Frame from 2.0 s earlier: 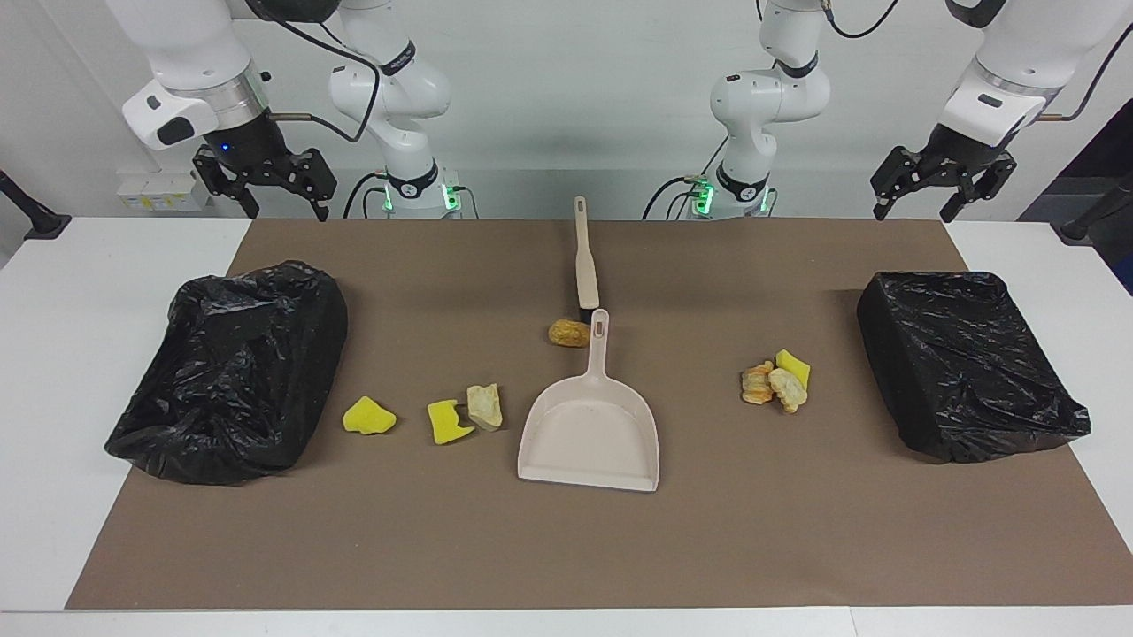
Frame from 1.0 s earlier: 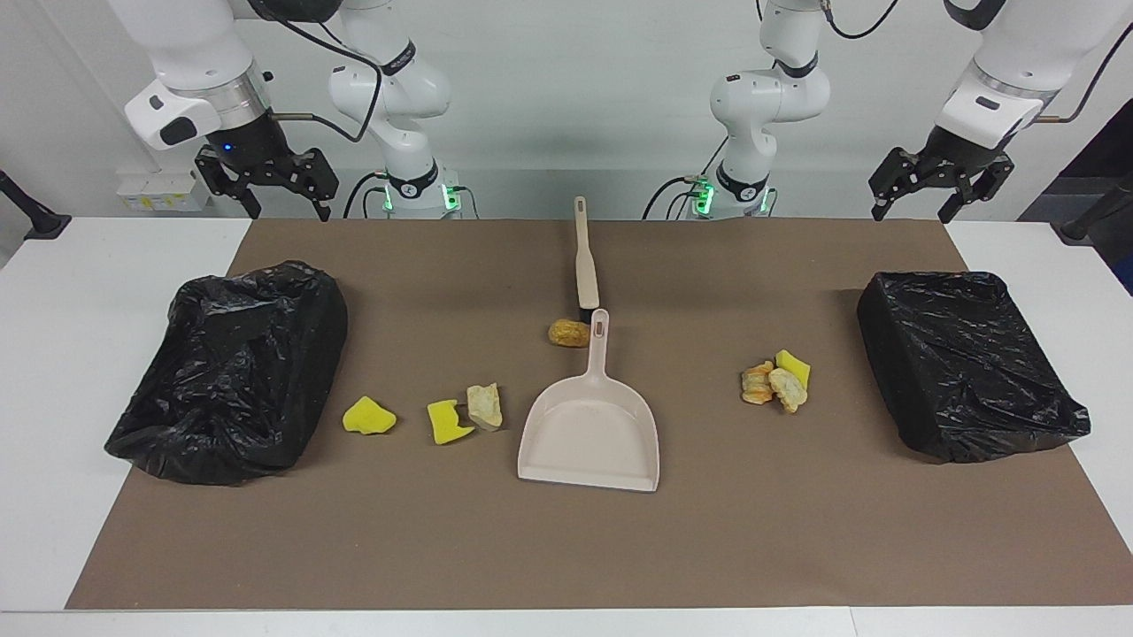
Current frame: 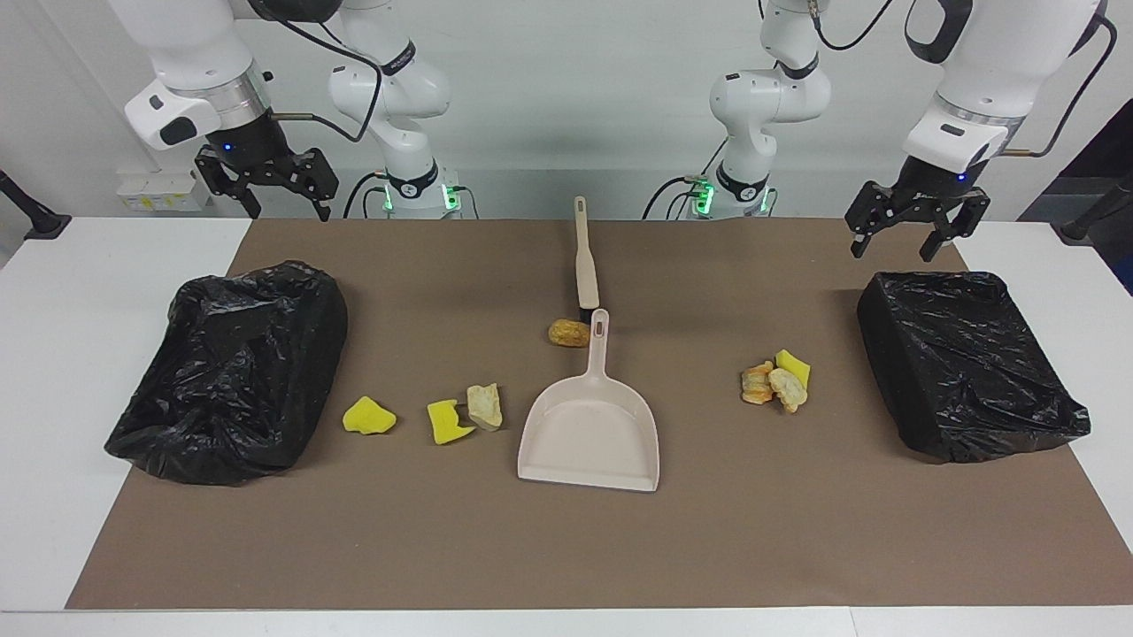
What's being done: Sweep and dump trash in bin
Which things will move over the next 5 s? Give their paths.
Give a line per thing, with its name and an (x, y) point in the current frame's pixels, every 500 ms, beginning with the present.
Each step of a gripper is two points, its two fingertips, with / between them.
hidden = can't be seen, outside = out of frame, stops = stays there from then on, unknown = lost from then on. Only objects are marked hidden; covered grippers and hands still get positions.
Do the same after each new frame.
robot's left gripper: (860, 254)/(925, 256) (853, 254)/(917, 256) (845, 253)/(908, 257) (791, 257)/(850, 263) (715, 233)/(770, 239) (651, 216)/(701, 222) (592, 220)/(637, 223) (565, 229)/(607, 231) (558, 231)/(597, 234) (556, 231)/(595, 234) (574, 231)/(586, 231)
robot's right gripper: (258, 215)/(323, 217) (258, 215)/(323, 217) (258, 215)/(323, 217) (258, 215)/(323, 217) (258, 215)/(323, 217) (258, 215)/(323, 217) (261, 215)/(326, 216) (326, 238)/(389, 232) (437, 285)/(494, 274) (467, 300)/(523, 289) (476, 300)/(532, 289)

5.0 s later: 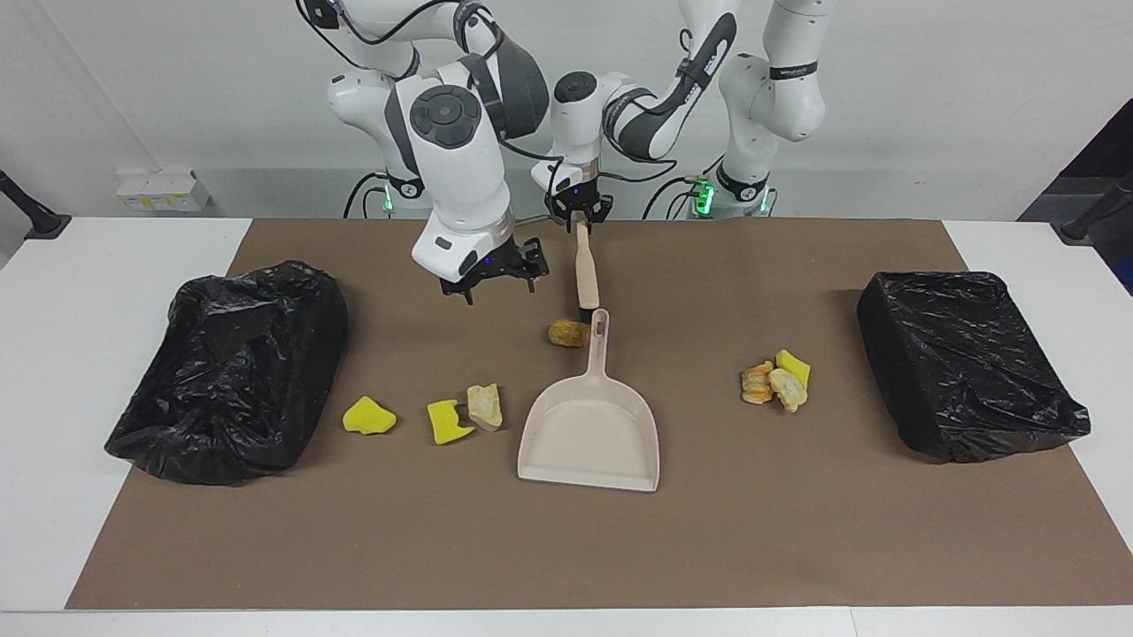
beige hand brush: (584, 264) (584, 267) (679, 264) (805, 318) (853, 355) (831, 365) (810, 361) (765, 351) (795, 355) (794, 354) (764, 355)
beige dustpan: (589, 421) (589, 421) (589, 421) (589, 421) (589, 421) (601, 423) (616, 417) (605, 387) (607, 360) (615, 354) (616, 359)
yellow sponge piece: (793, 368) (793, 368) (793, 368) (793, 368) (793, 368) (792, 368) (777, 362) (732, 352) (759, 350) (757, 348) (734, 344)
golden croissant piece: (758, 382) (758, 382) (758, 382) (758, 382) (758, 382) (758, 382) (753, 384) (705, 375) stops
pale bread piece: (788, 389) (788, 389) (788, 389) (788, 389) (788, 389) (788, 389) (784, 388) (733, 378) stops
robot's left gripper: (574, 231)/(586, 231) (605, 222)/(617, 222) (692, 220)/(706, 220) (788, 270)/(802, 269) (824, 322)/(838, 321) (806, 319)/(820, 318) (772, 311)/(785, 310) (738, 304)/(751, 303) (783, 313)/(796, 311) (771, 312)/(783, 310) (732, 314)/(745, 313)
robot's right gripper: (476, 300)/(532, 289) (478, 305)/(534, 295) (526, 321)/(580, 312) (579, 348)/(629, 344) (577, 353)/(620, 351) (583, 358)/(600, 357) (583, 342)/(600, 338) (540, 339)/(551, 327) (536, 342)/(539, 328) (554, 344)/(555, 330) (555, 353)/(555, 339)

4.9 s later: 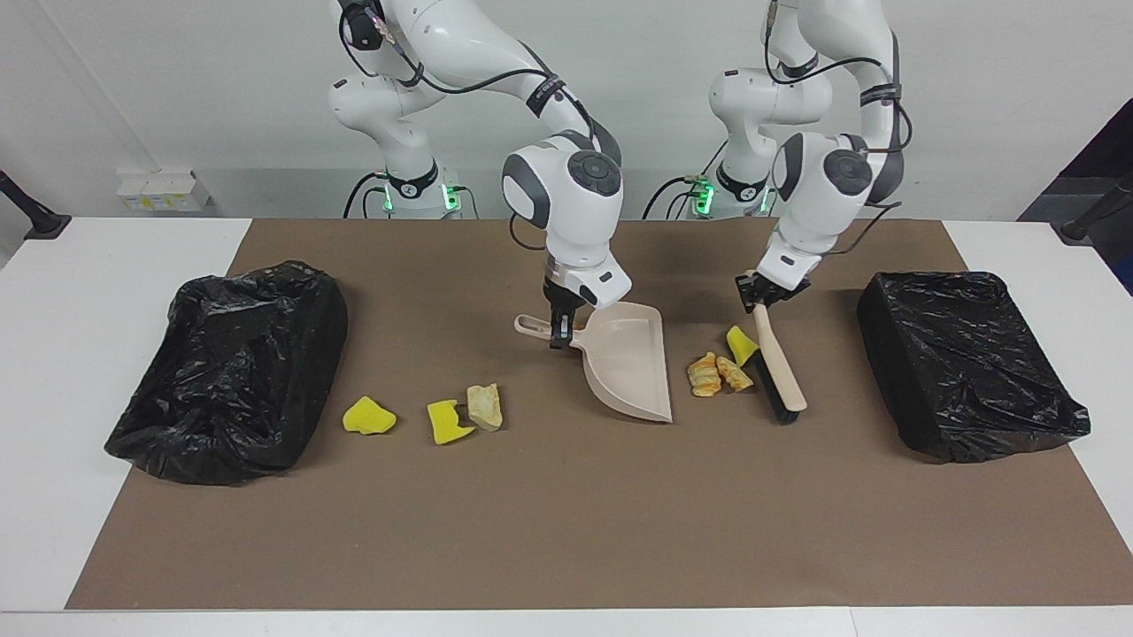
beige hand brush: (772, 356) (722, 351) (666, 339) (693, 349) (712, 348) (717, 332) (646, 290) (618, 272) (613, 275) stops
beige dustpan: (616, 357) (619, 365) (618, 372) (615, 375) (612, 377) (609, 388) (546, 385) (477, 367) (448, 363) (310, 334) (199, 312)
yellow sponge piece: (742, 345) (695, 339) (668, 330) (660, 343) (653, 349) (653, 357) (594, 343) (524, 323) (496, 318) (367, 293) (279, 288)
golden croissant piece: (705, 375) (669, 366) (614, 353) (610, 357) (605, 361) (604, 369) (543, 362) (474, 347) (446, 342) (313, 314) (216, 294)
pale bread piece: (733, 373) (694, 366) (639, 353) (638, 358) (634, 363) (632, 371) (573, 364) (502, 349) (474, 344) (341, 317) (252, 303)
robot's left gripper: (737, 313)/(749, 312) (691, 313)/(703, 312) (642, 295)/(654, 296) (674, 309)/(685, 308) (678, 298)/(688, 296) (678, 284)/(689, 282) (626, 252)/(639, 250) (599, 234)/(610, 233) (592, 245)/(603, 244) (589, 248)/(606, 246) (592, 260)/(632, 254)
robot's right gripper: (555, 351)/(555, 337) (557, 359)/(557, 345) (555, 363)/(555, 349) (550, 367)/(551, 353) (549, 369)/(549, 354) (530, 379)/(533, 365) (469, 383)/(473, 367) (394, 373)/(398, 356) (316, 364)/(320, 347) (209, 331)/(215, 314) (74, 292)/(84, 275)

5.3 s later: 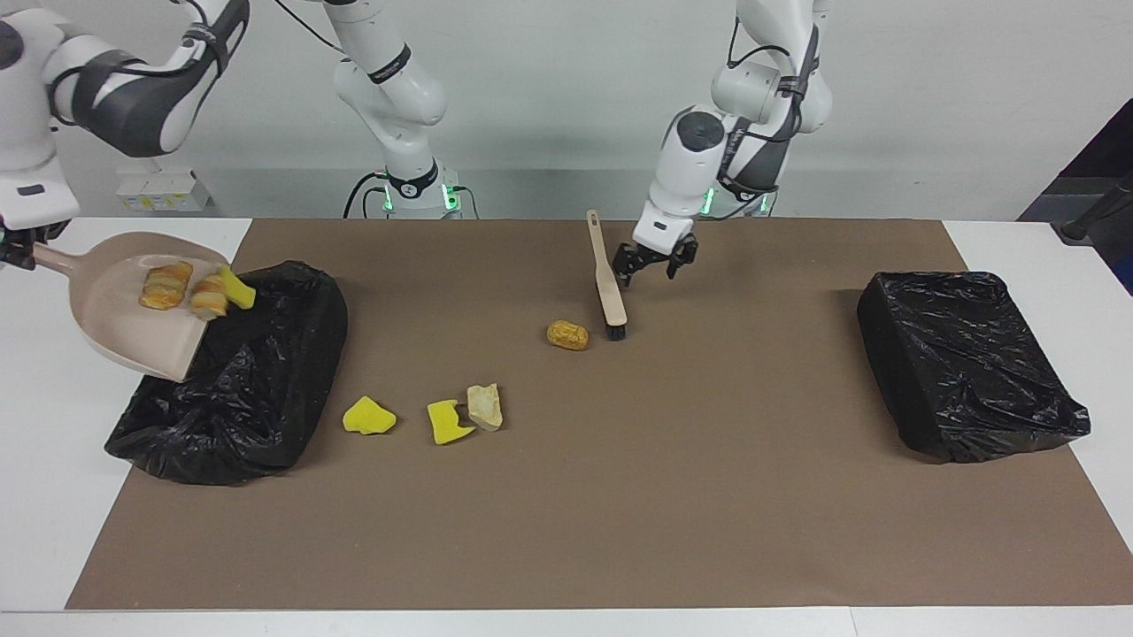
beige dustpan: (140, 301) (142, 292) (164, 290) (265, 329) (373, 379) (444, 408) (513, 415) (564, 432) (582, 443) stops
golden croissant piece: (166, 285) (231, 314) (255, 320) hidden (255, 320) stops
pale bread piece: (209, 297) (279, 303) (292, 306) stops
robot's left gripper: (624, 285)/(666, 277) (730, 303)/(774, 297) (811, 295)/(860, 291) (849, 261)/(906, 257) (873, 227)/(936, 223) stops
robot's right gripper: (25, 265)/(36, 248) (54, 245)/(65, 229) (48, 236)/(61, 221) (176, 289)/(189, 275) (313, 336)/(329, 325) (412, 334)/(430, 328) (505, 339)/(523, 336) (561, 368)/(578, 367) (565, 374)/(603, 372) (571, 330)/(622, 324) (583, 267)/(628, 259)

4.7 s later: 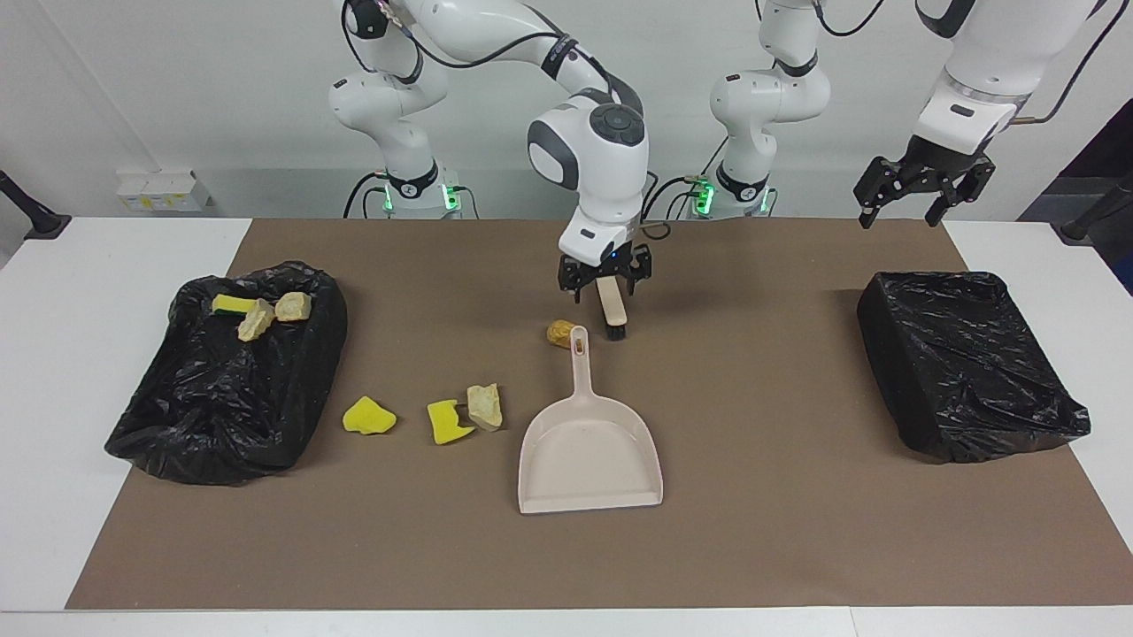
beige hand brush: (607, 280) (607, 280) (607, 280) (607, 280) (606, 280) (589, 263) (493, 265) (382, 318) (345, 346) (333, 375) (390, 383)
yellow sponge piece: (368, 416) (368, 416) (368, 416) (368, 416) (368, 416) (368, 416) (368, 416) (368, 416) (368, 416) (368, 416) (420, 408)
robot's left gripper: (869, 224)/(931, 221) (867, 224)/(928, 221) (862, 225)/(923, 222) (861, 225)/(923, 222) (861, 225)/(923, 222) (858, 231)/(920, 228) (769, 268)/(829, 266) (652, 311)/(706, 309) (575, 353)/(624, 346) (556, 377)/(604, 371) (562, 379)/(600, 374)
robot's right gripper: (578, 303)/(626, 296) (582, 254)/(624, 247) (581, 249)/(611, 246) (592, 242)/(604, 241) (591, 239)/(602, 238) (558, 202)/(570, 201) (481, 201)/(495, 200) (374, 266)/(388, 267) (332, 309)/(346, 311) (352, 331)/(366, 332) (414, 327)/(427, 327)

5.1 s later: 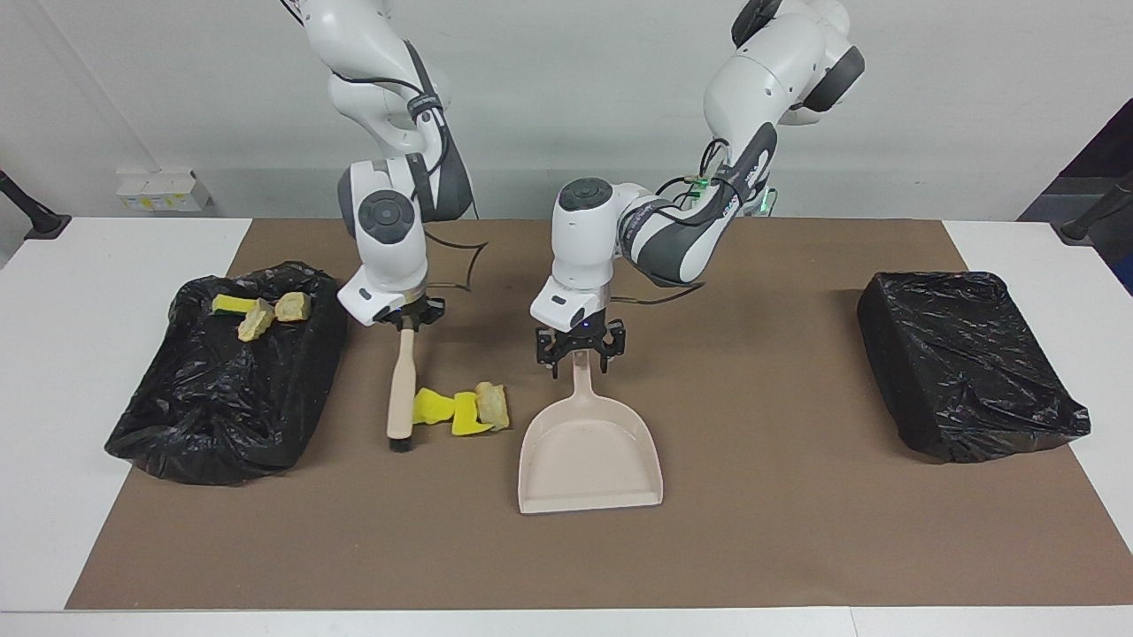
beige hand brush: (402, 384) (423, 378) (420, 369) (458, 359) (450, 355) (417, 374) (463, 375) (540, 351) (585, 334) (557, 330) (539, 330)
beige dustpan: (589, 444) (607, 450) (642, 435) (672, 369) (683, 338) (677, 335) (657, 337) (646, 338) (646, 338) (646, 334) (646, 329)
yellow sponge piece: (430, 407) (455, 401) (453, 418) (478, 407) (470, 400) (458, 394) (491, 381) (558, 356) (605, 333) (617, 321) (618, 315)
notched yellow sponge piece: (467, 414) (498, 400) (498, 400) (498, 400) (498, 400) (498, 400) (523, 393) (577, 377) (629, 350) (649, 335) (649, 331)
bread chunk with golden crust: (492, 405) (528, 400) (528, 400) (528, 400) (528, 400) (528, 400) (552, 395) (591, 392) (632, 377) (644, 363) (641, 357)
robot's left gripper: (566, 379)/(598, 375) (594, 383)/(612, 382) (661, 357)/(679, 360) (721, 305)/(735, 315) (740, 287)/(749, 300) (722, 297)/(731, 309) (701, 300)/(709, 311) stops
robot's right gripper: (420, 326)/(433, 326) (417, 322)/(431, 322) (410, 312)/(424, 311) (443, 303)/(456, 301) (410, 303)/(425, 301) (396, 330)/(410, 328) (453, 326)/(466, 323) (517, 307)/(529, 303) (568, 287)/(579, 281) (533, 279)/(545, 274) (505, 286)/(518, 283)

